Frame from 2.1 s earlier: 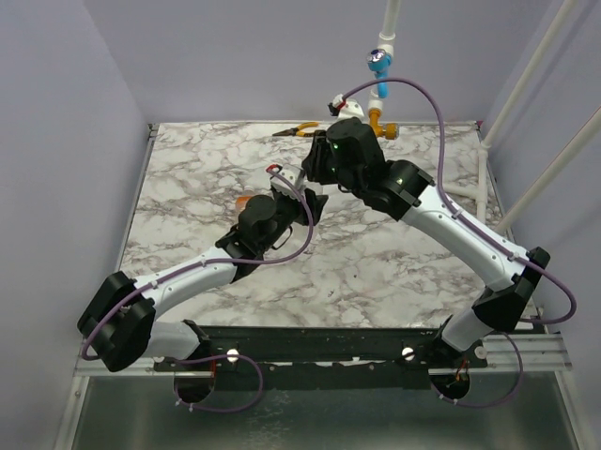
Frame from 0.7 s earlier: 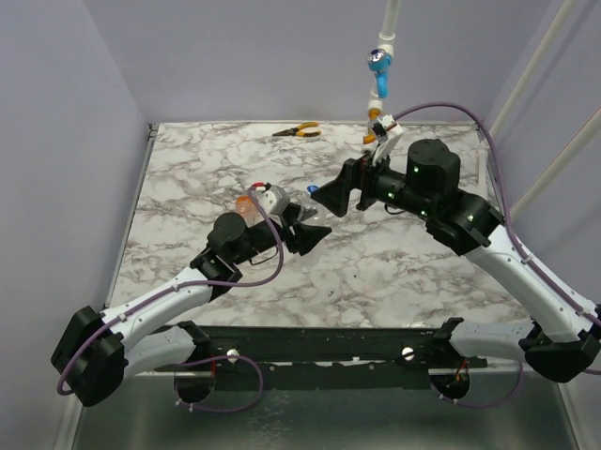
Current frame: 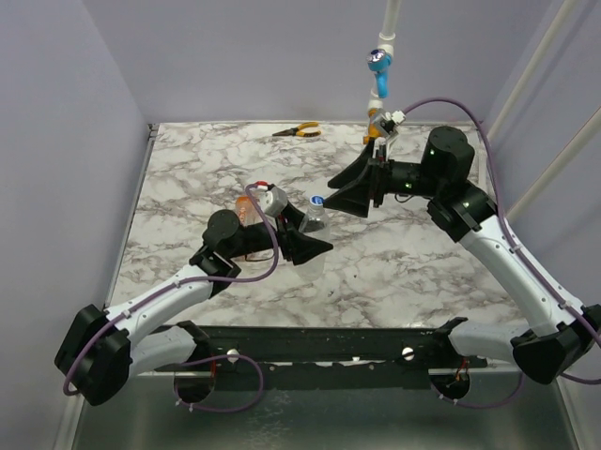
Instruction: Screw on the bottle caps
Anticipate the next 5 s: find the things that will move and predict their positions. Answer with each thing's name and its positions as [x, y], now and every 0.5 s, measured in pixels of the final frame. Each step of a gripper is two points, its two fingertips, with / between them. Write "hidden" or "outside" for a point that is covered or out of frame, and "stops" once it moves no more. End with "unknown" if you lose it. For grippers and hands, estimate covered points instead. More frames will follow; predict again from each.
clear plastic bottle: [313, 240] [315, 239] [316, 238] [315, 224] [311, 214] [310, 212] [309, 212] [310, 214] [316, 226] [319, 232] [319, 231]
blue and white bottle cap: [316, 201] [319, 201] [319, 199] [316, 185] hidden hidden hidden [311, 175] [318, 185] hidden [324, 188]
robot's left gripper: [327, 226]/[333, 244] [330, 226]/[335, 244] [331, 225]/[335, 243] [326, 210]/[335, 226] [313, 191]/[329, 202] [308, 188]/[326, 197] [309, 186]/[327, 195] [315, 197]/[330, 210] [328, 214]/[337, 230] [334, 218]/[341, 234] [333, 216]/[341, 231]
robot's right gripper: [325, 201]/[329, 183] [318, 204]/[321, 190] [319, 202]/[321, 193] [314, 188]/[318, 183] [304, 170]/[312, 168] [299, 169]/[314, 168] [298, 180]/[328, 176] [320, 183]/[350, 176] [323, 187]/[335, 173] [313, 194]/[322, 181] [310, 197]/[319, 184]

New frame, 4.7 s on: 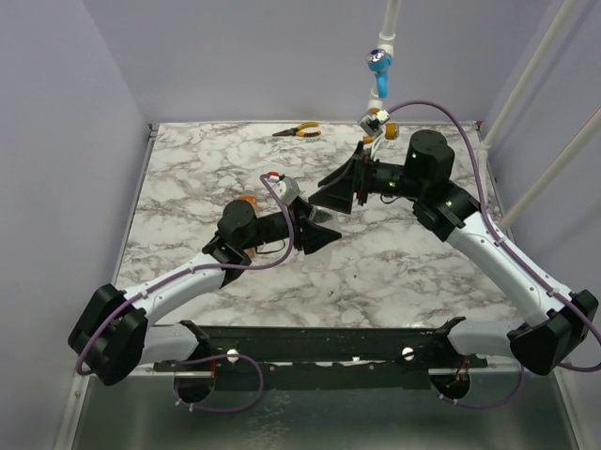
clear plastic bottle: [319, 232] [319, 231] [316, 224] [316, 226] [318, 230] [316, 226] [312, 217] [316, 230] [318, 230] [317, 227] [312, 223]
blue and white bottle cap: hidden [324, 188] [320, 184] hidden hidden hidden [312, 176] [323, 186] hidden [321, 183] [318, 179]
robot's left gripper: [334, 218]/[341, 233] [332, 214]/[339, 229] [330, 213]/[338, 227] [329, 211]/[335, 226] [334, 216]/[338, 232] [333, 214]/[338, 228] [324, 205]/[330, 217] [332, 216]/[335, 231] [334, 213]/[338, 227] [332, 212]/[336, 226] [327, 211]/[331, 224]
robot's right gripper: [311, 197]/[319, 183] [310, 197]/[320, 184] [315, 199]/[326, 186] [321, 190]/[338, 181] [296, 195]/[314, 185] [302, 194]/[321, 185] [317, 196]/[336, 186] [286, 182]/[310, 174] [291, 193]/[314, 183] [300, 194]/[323, 183] [311, 190]/[335, 180]

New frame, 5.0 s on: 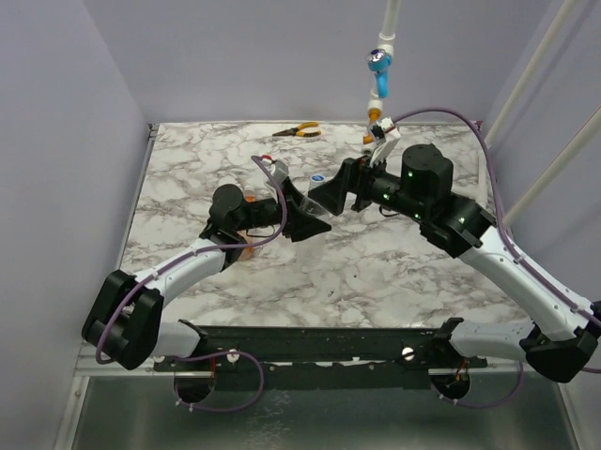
clear plastic bottle: [312, 222] [311, 230] [312, 233] [313, 230] [316, 217] [313, 208] [317, 223] [319, 236] [321, 240] [321, 239] [319, 231]
blue and white bottle cap: [317, 179] [320, 186] [321, 188] hidden hidden hidden [331, 190] stops
robot's left gripper: [327, 211]/[330, 224] [330, 219]/[331, 233] [332, 221]/[331, 236] [332, 222]/[332, 237] [330, 202]/[339, 214] [321, 187]/[337, 198] [328, 215]/[336, 228] [339, 229]/[338, 242] [341, 231]/[338, 243] [341, 230]/[338, 243] [332, 209]/[341, 221]
robot's right gripper: [311, 190]/[335, 180] [307, 200]/[322, 186] [308, 199]/[320, 187] [314, 189]/[320, 184] [319, 174]/[327, 173] [307, 172]/[340, 172] [335, 173]/[359, 168] [333, 195]/[337, 185] [331, 198]/[333, 189] [328, 197]/[330, 192] [320, 180]/[326, 178]

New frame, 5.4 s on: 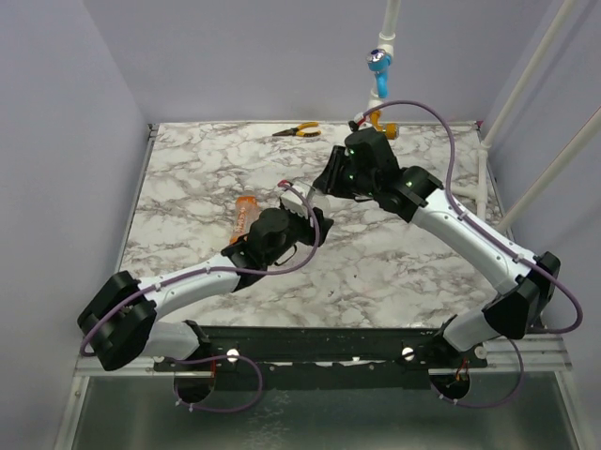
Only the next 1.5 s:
clear plastic bottle: [315, 219] [309, 216] [301, 227] [296, 233]
robot's left gripper: [315, 210]/[333, 219] [300, 200]/[319, 206] [278, 220]/[297, 219] [277, 220]/[305, 217]
robot's right gripper: [317, 183]/[326, 185] [319, 171]/[352, 180] [350, 193]/[382, 202] [353, 202]/[385, 210]

